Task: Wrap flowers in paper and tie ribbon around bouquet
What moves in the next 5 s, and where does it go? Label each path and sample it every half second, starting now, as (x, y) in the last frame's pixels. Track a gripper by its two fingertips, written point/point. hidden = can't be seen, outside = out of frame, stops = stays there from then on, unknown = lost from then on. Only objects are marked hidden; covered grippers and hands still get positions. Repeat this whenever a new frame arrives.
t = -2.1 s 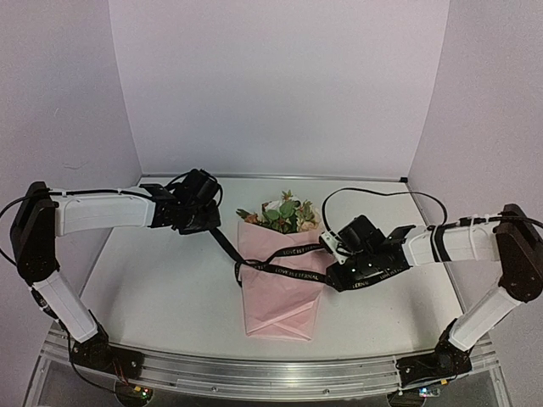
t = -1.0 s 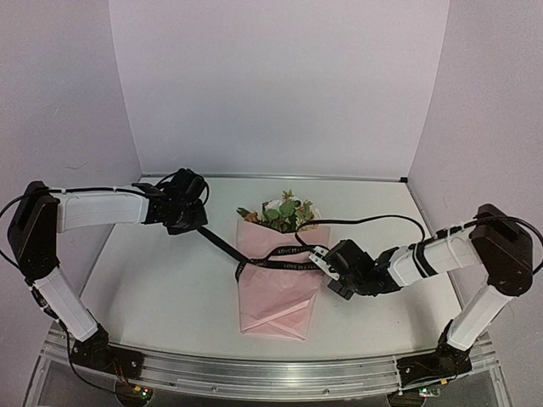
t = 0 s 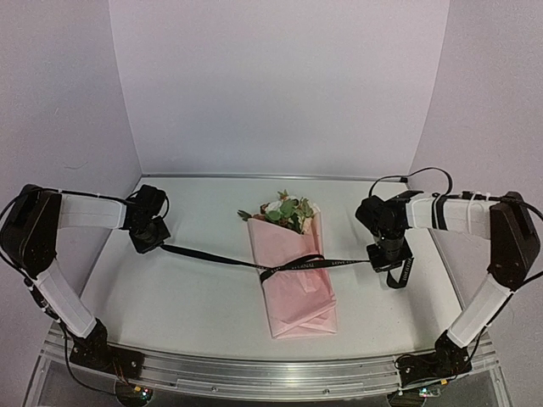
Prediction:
bouquet in pink paper: (292, 265) (287, 262) (281, 259) (278, 257) stops
black printed ribbon: (288, 265) (280, 264) (273, 262) (270, 261) (274, 264) (282, 267) stops
left gripper: (163, 243)/(160, 246) (146, 240)/(144, 243) (129, 237)/(127, 239) (119, 237)/(117, 239) (126, 237)/(119, 248) (152, 228)/(136, 256) (211, 237)/(199, 267) (244, 249)/(239, 273) (249, 256)/(247, 261) stops
right gripper: (372, 263)/(379, 271) (382, 269)/(388, 276) (393, 275)/(397, 281) (398, 278)/(403, 283) (386, 281)/(400, 286) (373, 281)/(394, 288) (348, 270)/(359, 281) (335, 274)/(350, 286) (327, 290)/(346, 300) (309, 289)/(328, 298) (306, 273)/(323, 285)

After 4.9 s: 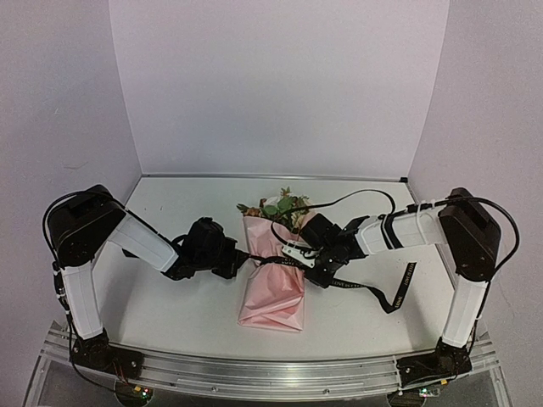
black printed ribbon: (282, 267) (277, 263) (272, 268) (275, 268) (286, 273) (299, 274) stops
left gripper: (250, 254)/(249, 258) (237, 254)/(235, 257) (203, 261)/(201, 265) (206, 252)/(204, 256) (228, 244)/(226, 249) (261, 239)/(259, 243) (270, 244)/(269, 248) (277, 248)/(275, 252) (278, 244)/(276, 247) stops
right gripper: (305, 276)/(323, 287) (306, 259)/(320, 274) (339, 262)/(345, 276) (347, 266)/(352, 280) (338, 269)/(348, 280) (305, 261)/(321, 269) (276, 247)/(281, 253) (273, 245)/(278, 257) (269, 250)/(280, 263) (263, 249)/(277, 262) (268, 256)/(281, 267)

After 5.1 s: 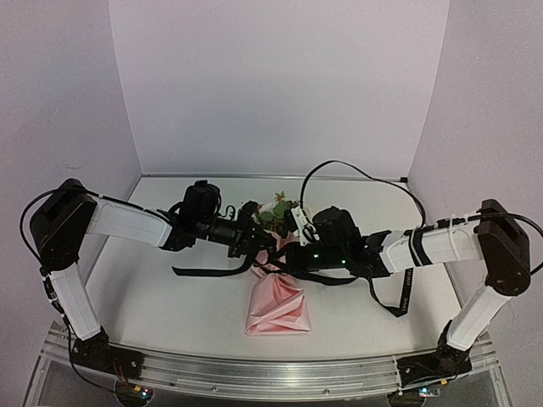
black printed ribbon: (303, 276) (302, 277) (304, 279) (305, 280) (305, 281) (305, 282) (306, 282) (306, 281) (294, 276) (279, 271) (279, 273)
left gripper: (277, 242)/(276, 246) (271, 244)/(264, 253) (271, 248)/(263, 253) (282, 268)/(277, 272) (284, 270)/(279, 273) (286, 272)/(280, 275) (285, 262)/(280, 265) (284, 250)/(279, 253) (270, 234)/(267, 237) (257, 220)/(257, 227) (274, 230)/(279, 248)
right gripper: (270, 259)/(283, 269) (279, 273)/(282, 277) (293, 293)/(296, 297) (303, 287)/(307, 292) (319, 286)/(327, 297) (335, 284)/(346, 301) (348, 282)/(359, 298) (361, 280)/(369, 292) (334, 260)/(340, 267) (297, 239)/(301, 241) (289, 246)/(293, 249)

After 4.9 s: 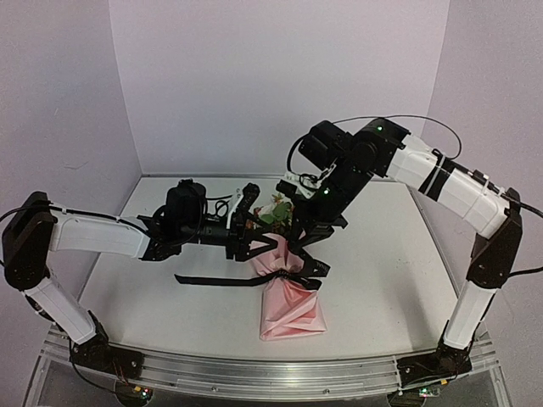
black printed ribbon: (279, 273) (279, 274) (279, 274) (280, 274) (280, 275) (281, 275) (283, 275) (280, 293) (273, 293) (261, 290) (260, 290)
left gripper: (272, 228)/(277, 246) (286, 239)/(289, 258) (293, 239)/(292, 248) (290, 242)/(289, 249) (288, 244)/(287, 249) (288, 244)/(286, 247) (290, 239)/(288, 243) (279, 271)/(278, 274) (272, 276)/(270, 280) stops
right gripper: (289, 246)/(294, 248) (285, 247)/(289, 249) (284, 249)/(288, 252) (303, 255)/(308, 258) (322, 261)/(328, 264) (333, 262)/(340, 266) (333, 256)/(340, 260) (354, 333)/(359, 336) (335, 308)/(339, 312) (303, 281)/(306, 285) (300, 277)/(303, 281)

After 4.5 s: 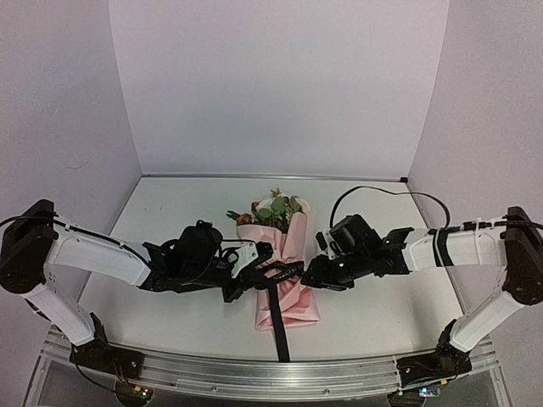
bouquet in pink paper: (279, 259) (279, 259) (279, 260) (291, 267) (303, 274) (301, 277) (285, 275) (269, 272) (264, 269) (262, 262) (262, 267)
black printed ribbon: (260, 290) (260, 290) (260, 290) (273, 290) (285, 291) (287, 287) (275, 278) (264, 268) (261, 258) (266, 245) (269, 271)
left gripper: (270, 279)/(268, 282) (269, 278)/(268, 281) (270, 276)/(268, 280) (283, 260)/(282, 263) (297, 243)/(295, 246) (302, 227)/(300, 230) (298, 211)/(296, 216) (295, 194)/(292, 201) (296, 177)/(294, 182) (304, 172)/(302, 177) (315, 246)/(313, 251)
right gripper: (301, 279)/(304, 283) (300, 277)/(303, 281) (300, 274)/(303, 277) (303, 260)/(306, 264) (306, 247)/(310, 250) (302, 241)/(306, 244) (291, 243)/(295, 246) (279, 244)/(284, 247) (274, 247)/(278, 249) stops

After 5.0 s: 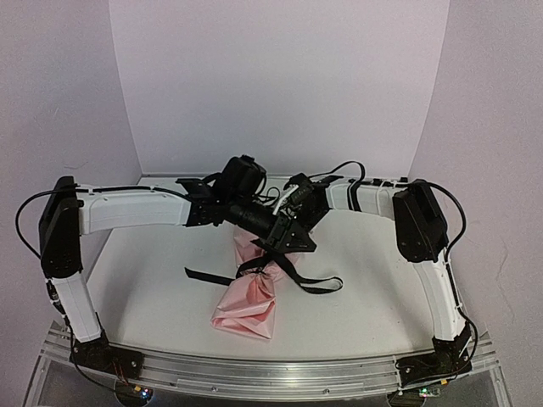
black printed ribbon: (269, 270) (266, 272) (264, 273) (261, 275) (261, 274) (260, 273) (260, 272) (262, 267) (269, 259) (278, 271) (281, 297)
left gripper: (316, 246)/(314, 251) (298, 247)/(294, 253) (279, 249)/(275, 254) (263, 250)/(257, 256) (271, 250)/(265, 256) (266, 243)/(263, 247) (263, 239)/(262, 243) (260, 237)/(258, 241) (254, 234)/(253, 239) (253, 239)/(251, 244) (259, 246)/(257, 251)
right gripper: (270, 247)/(274, 250) (268, 245)/(272, 248) (266, 243)/(270, 246) (263, 241)/(268, 243) (257, 237)/(261, 239) (294, 258)/(306, 261) (308, 271)/(319, 276) (314, 261)/(323, 272) (334, 237)/(346, 255) (339, 270)/(360, 283) (305, 299)/(330, 321)

